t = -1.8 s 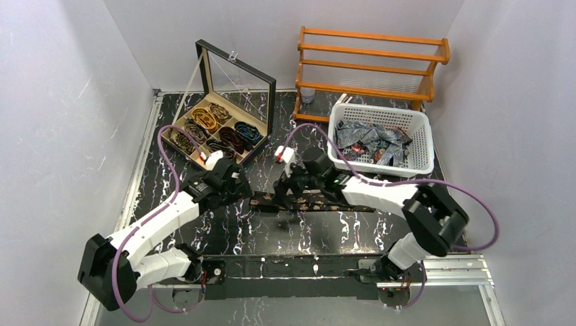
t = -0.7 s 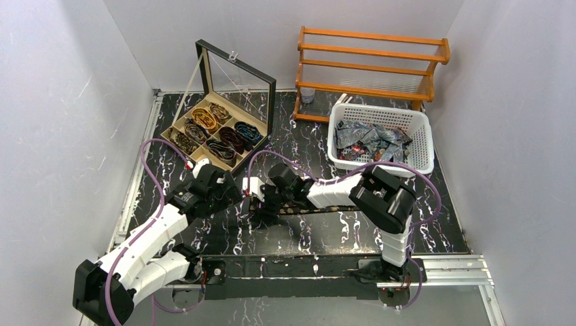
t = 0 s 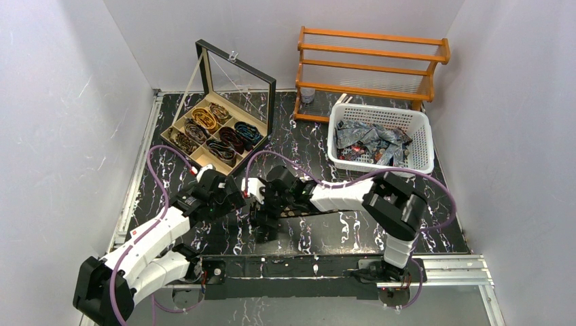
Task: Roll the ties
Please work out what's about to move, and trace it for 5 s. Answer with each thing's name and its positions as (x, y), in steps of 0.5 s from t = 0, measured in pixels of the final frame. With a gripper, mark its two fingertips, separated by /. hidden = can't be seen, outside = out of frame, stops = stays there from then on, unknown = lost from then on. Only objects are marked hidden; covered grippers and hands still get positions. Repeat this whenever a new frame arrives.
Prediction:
dark floral tie: (310, 206) (310, 206) (310, 206) (310, 206) (311, 206) (311, 206) (311, 205) (305, 202) (298, 202) stops
left gripper: (245, 204)/(236, 210) (249, 202)/(239, 209) (251, 201)/(241, 210) (254, 203)/(242, 214) (260, 204)/(245, 216) (261, 204)/(247, 216) (259, 204)/(248, 214) (251, 199)/(243, 207) (253, 196)/(244, 202) (290, 175)/(284, 188) (308, 166)/(301, 189)
right gripper: (257, 215)/(263, 230) (271, 200)/(280, 207) (275, 201)/(285, 206) (279, 203)/(288, 207) (281, 201)/(291, 206) (282, 201)/(292, 205) (278, 200)/(288, 205) (274, 193)/(286, 195) (282, 192)/(295, 195) (294, 190)/(306, 193) (303, 187)/(316, 191)

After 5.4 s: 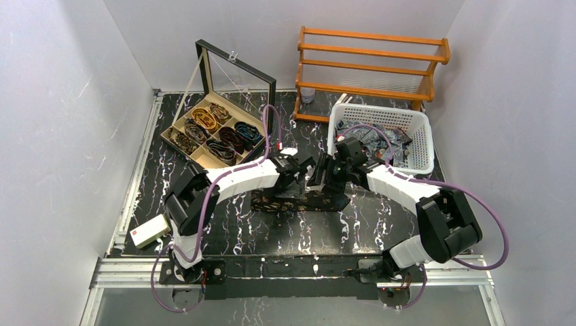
dark floral tie: (300, 201) (299, 201) (299, 202) (298, 203) (297, 210) (297, 217) stops
left gripper: (314, 163)/(305, 194) (278, 176)/(269, 196) (238, 195)/(227, 202) (238, 195)/(227, 202) (239, 198)/(228, 206) (241, 203)/(229, 210) (242, 203)/(230, 211) (244, 204)/(232, 212) (250, 203)/(236, 213) (257, 208)/(240, 220) (262, 210)/(243, 223)
right gripper: (309, 185)/(322, 189) (290, 192)/(300, 201) (266, 201)/(272, 215) (262, 203)/(268, 217) (259, 211)/(266, 225) (259, 210)/(267, 223) (269, 204)/(279, 212) (276, 209)/(287, 214) stops

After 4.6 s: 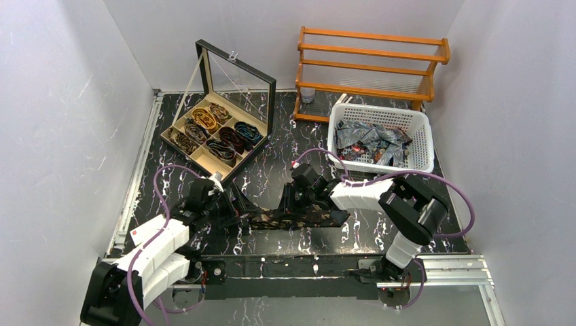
left gripper: (258, 209)/(241, 222) (262, 211)/(244, 223) (263, 212)/(245, 224) (258, 209)/(248, 220) (262, 207)/(253, 217) (275, 205)/(268, 217) (307, 200)/(299, 215) (328, 199)/(320, 214) (340, 199)/(332, 213) stops
right gripper: (278, 211)/(288, 215) (278, 211)/(288, 215) (279, 210)/(289, 214) (277, 208)/(287, 212) (279, 206)/(289, 211) (278, 205)/(288, 210) (290, 192)/(299, 200) (306, 188)/(315, 197) (311, 190)/(319, 198) (302, 195)/(311, 203) (308, 189)/(317, 197)

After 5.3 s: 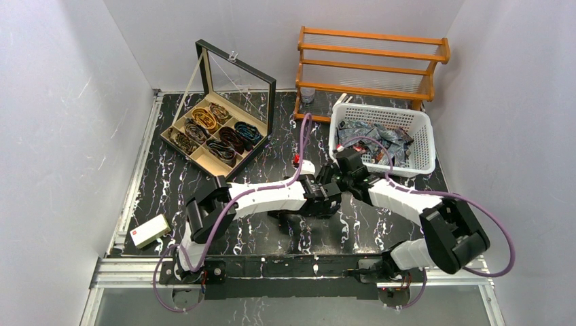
dark floral tie: (303, 207) (308, 205) (310, 205) (310, 204) (308, 203) (307, 204) (297, 208) (280, 216) stops
left gripper: (341, 194)/(336, 210) (352, 190)/(345, 206) (342, 189)/(336, 204) (299, 189)/(291, 201) (255, 192)/(246, 199) (251, 195)/(242, 203) (248, 201)/(238, 208) (244, 205)/(234, 213) (247, 206)/(237, 214) (251, 206)/(241, 215) (255, 206)/(245, 217)
right gripper: (316, 183)/(325, 190) (332, 185)/(341, 194) (330, 188)/(341, 196) (311, 193)/(321, 203) (290, 200)/(297, 215) (286, 205)/(294, 219) (276, 210)/(284, 224) (261, 220)/(269, 233) (281, 206)/(291, 217) stops

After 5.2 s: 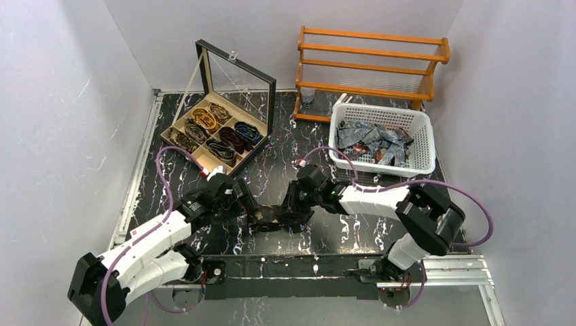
left gripper: (257, 206)/(248, 218) (262, 207)/(249, 221) (265, 209)/(251, 223) (264, 208)/(252, 222) (261, 206)/(251, 219) (257, 202)/(249, 214) (273, 196)/(265, 212) (301, 196)/(294, 213) (330, 201)/(323, 215) (339, 195)/(333, 210) (289, 195)/(283, 207)
right gripper: (282, 208)/(292, 213) (283, 207)/(293, 212) (284, 206)/(294, 211) (284, 205)/(294, 211) (285, 202)/(295, 208) (288, 199)/(297, 205) (287, 205)/(296, 212) (297, 202)/(307, 209) (315, 193)/(324, 202) (325, 189)/(335, 198) (301, 190)/(315, 194)

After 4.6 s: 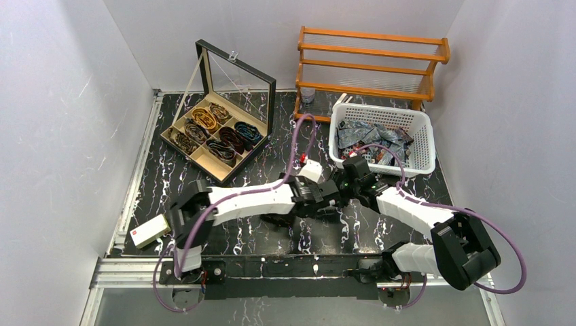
left gripper: (339, 191)/(334, 206) (270, 197)/(263, 207) (265, 201)/(253, 211) (266, 202)/(253, 218) (272, 202)/(259, 217) (278, 199)/(265, 214) (281, 200)/(268, 215) stops
right gripper: (328, 187)/(338, 196) (291, 192)/(306, 194) (282, 193)/(294, 197) (284, 194)/(296, 202) (287, 194)/(298, 203) (290, 194)/(301, 203) (291, 195)/(302, 203) stops

